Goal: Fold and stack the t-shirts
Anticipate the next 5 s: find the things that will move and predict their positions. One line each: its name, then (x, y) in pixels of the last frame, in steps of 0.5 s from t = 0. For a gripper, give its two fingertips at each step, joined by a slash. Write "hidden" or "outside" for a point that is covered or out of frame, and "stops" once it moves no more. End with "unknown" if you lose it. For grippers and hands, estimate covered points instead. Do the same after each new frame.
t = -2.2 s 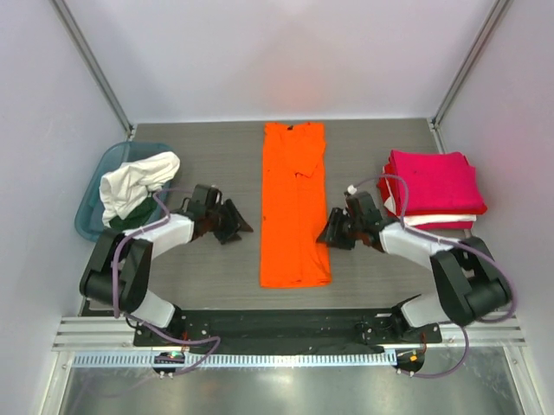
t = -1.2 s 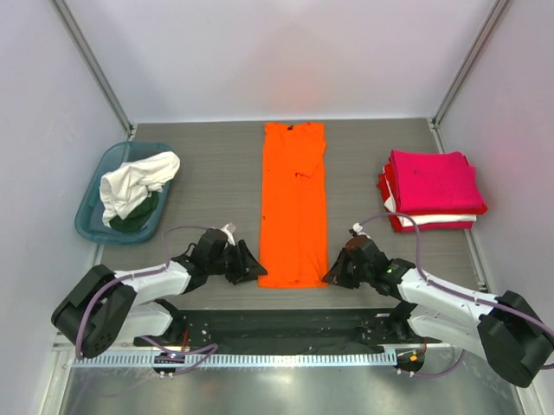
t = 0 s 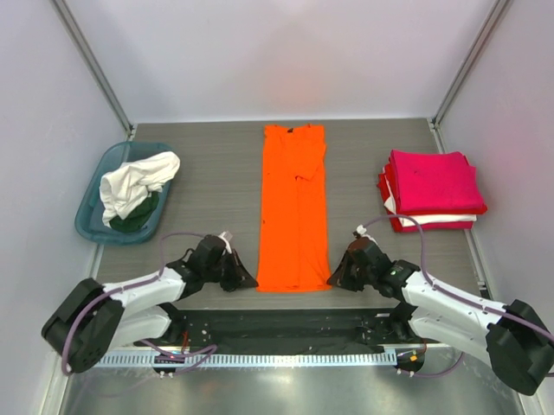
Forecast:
orange t-shirt: (294, 209) (293, 202) (293, 186) (294, 180) (294, 178) stops
robot's left gripper: (257, 284)/(257, 284) (259, 263)/(259, 263) (257, 220)/(257, 220) (262, 189)/(262, 189) (263, 182)/(263, 182) (265, 178)/(265, 178) (264, 178)/(264, 178) (256, 186)/(266, 175) (252, 214)/(262, 205) (254, 225)/(264, 216) (258, 230)/(266, 222)
robot's right gripper: (329, 283)/(330, 283) (326, 261)/(326, 261) (326, 214)/(327, 214) (327, 189)/(327, 189) (325, 183)/(326, 183) (327, 181)/(327, 181) (324, 180)/(325, 181) (320, 179)/(332, 185) (328, 213)/(337, 218) (322, 219)/(331, 224) (325, 223)/(326, 223)

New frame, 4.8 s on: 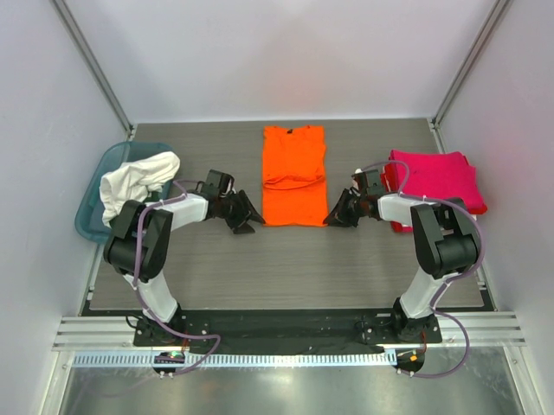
orange t-shirt: (294, 176) (294, 174) (294, 172) (295, 180) (296, 207) (296, 205) (296, 197) (297, 193) (296, 188) stops
robot's left gripper: (256, 230)/(264, 222) (262, 227)/(267, 222) (270, 222)/(270, 222) (265, 205)/(265, 205) (263, 258)/(263, 258) (265, 245)/(265, 245) (262, 212)/(262, 212) (263, 187)/(263, 187) (262, 167)/(262, 167) (251, 173)/(262, 157) (253, 179)/(266, 166)
robot's right gripper: (325, 222)/(326, 223) (325, 223)/(326, 223) (325, 223)/(326, 223) (331, 197)/(331, 198) (338, 251)/(339, 251) (342, 236)/(342, 237) (337, 202)/(338, 203) (333, 180)/(334, 180) (328, 161)/(329, 161) (317, 150)/(336, 162) (320, 162)/(334, 170)

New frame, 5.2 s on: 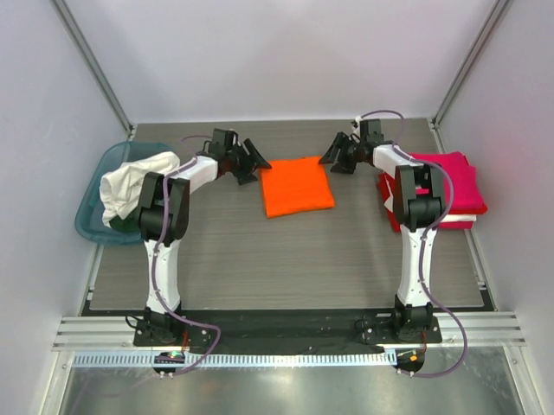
orange t-shirt: (296, 186) (295, 186) (294, 181) (294, 162) (308, 145) (369, 155) (437, 171) (455, 180) (452, 180) (444, 175) (441, 176)
robot's left gripper: (258, 178)/(270, 167) (260, 171)/(268, 164) (264, 164)/(265, 163) (261, 160)/(261, 160) (269, 130)/(270, 130) (334, 131)/(334, 131) (408, 153)/(408, 153) (427, 160)/(427, 160) (423, 155)/(423, 155) (409, 145)/(409, 145) (362, 140)/(381, 129)
robot's right gripper: (319, 163)/(330, 170) (317, 160)/(324, 164) (313, 162)/(314, 162) (318, 151)/(318, 151) (341, 130)/(342, 130) (414, 123)/(415, 124) (500, 143)/(500, 144) (511, 157)/(512, 158) (504, 155)/(504, 155) (491, 146)/(491, 147) (471, 121)/(489, 140)

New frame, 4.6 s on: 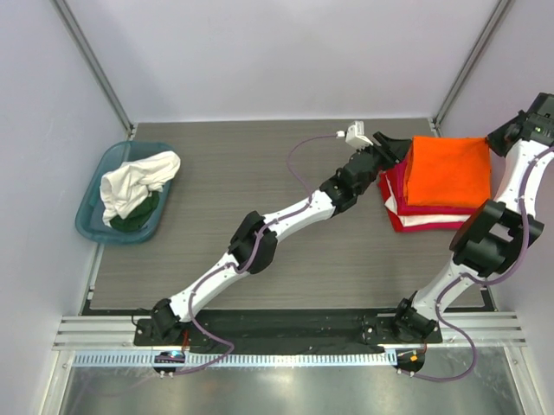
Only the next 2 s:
robot's left gripper: (398, 144)/(408, 139) (350, 140)/(370, 130) (317, 134)/(341, 123) (267, 181)/(295, 175) (226, 214)/(256, 211)
robot's right gripper: (487, 142)/(491, 146) (469, 122)/(486, 140) (432, 151)/(435, 154) (390, 170)/(391, 171) (330, 220)/(333, 220)

